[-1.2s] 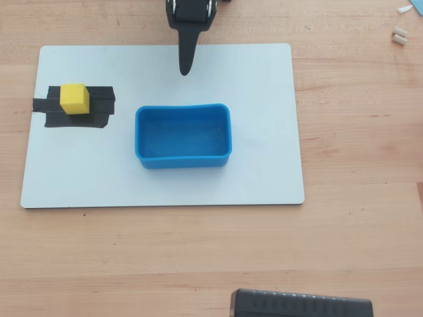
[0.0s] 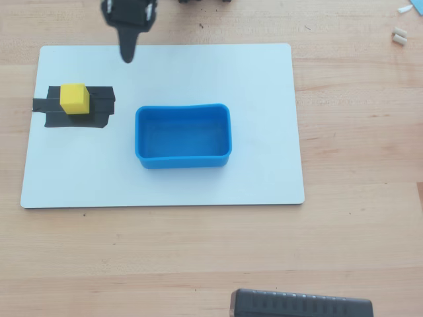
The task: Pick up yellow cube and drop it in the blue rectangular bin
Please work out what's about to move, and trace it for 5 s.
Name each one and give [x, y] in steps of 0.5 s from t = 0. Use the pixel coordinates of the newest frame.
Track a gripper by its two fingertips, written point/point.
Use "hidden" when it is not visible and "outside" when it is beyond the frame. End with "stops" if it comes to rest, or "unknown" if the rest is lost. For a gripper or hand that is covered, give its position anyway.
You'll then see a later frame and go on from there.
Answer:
yellow cube: [75, 99] [75, 99] [75, 99] [75, 99] [77, 97] [97, 100] [140, 115] [187, 131] [191, 137] stops
gripper: [128, 60]/[128, 60] [88, 67]/[88, 67] [73, 88]/[72, 92] [77, 77]/[69, 109] [79, 85]/[73, 111] [93, 88]/[87, 107] [144, 98]/[138, 119] [190, 115]/[187, 135] [190, 116]/[186, 143] [189, 71]/[189, 72] [187, 62]/[187, 62]

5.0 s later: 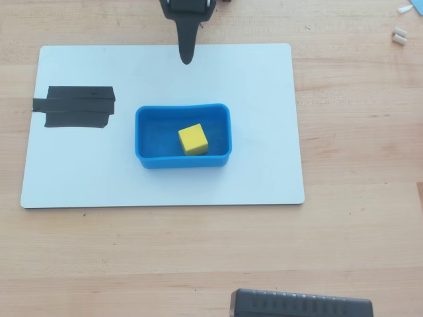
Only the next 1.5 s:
gripper: [187, 62]/[187, 62] [191, 77]/[191, 77] [186, 74]/[186, 74] [185, 74]/[185, 74]

